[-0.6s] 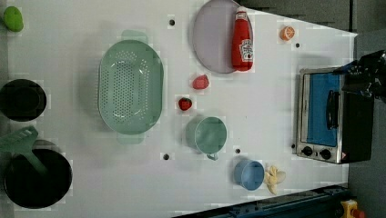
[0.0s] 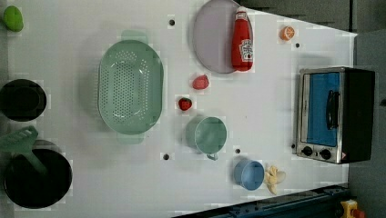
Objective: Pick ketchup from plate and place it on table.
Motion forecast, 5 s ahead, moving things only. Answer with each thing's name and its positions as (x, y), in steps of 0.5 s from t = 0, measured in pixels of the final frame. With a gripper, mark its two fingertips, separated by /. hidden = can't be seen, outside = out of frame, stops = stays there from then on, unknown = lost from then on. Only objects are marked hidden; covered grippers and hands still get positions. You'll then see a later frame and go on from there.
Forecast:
red ketchup bottle: (242, 41) (242, 41) (242, 41) (242, 41) (242, 41) (242, 40) (241, 37) (244, 34) (268, 34) (336, 33) (342, 59)
black robot gripper: (380, 104)/(384, 122) (309, 91)/(324, 107) (262, 78)/(282, 90) (254, 60)/(273, 69) (243, 49)/(261, 55) (231, 51)/(247, 55) (226, 49)/(243, 52) (231, 46)/(245, 49) (253, 48)/(269, 50) (315, 47)/(334, 52) (322, 72)/(340, 77)

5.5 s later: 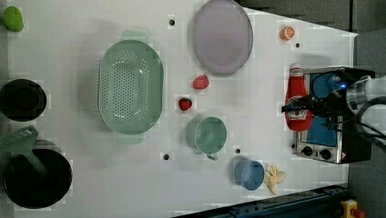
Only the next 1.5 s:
red ketchup bottle: (297, 99) (283, 101) (270, 103) (256, 104)
black robot gripper: (282, 110)/(297, 113) (277, 107)/(294, 112) (273, 105)/(291, 112) (269, 102)/(287, 112)

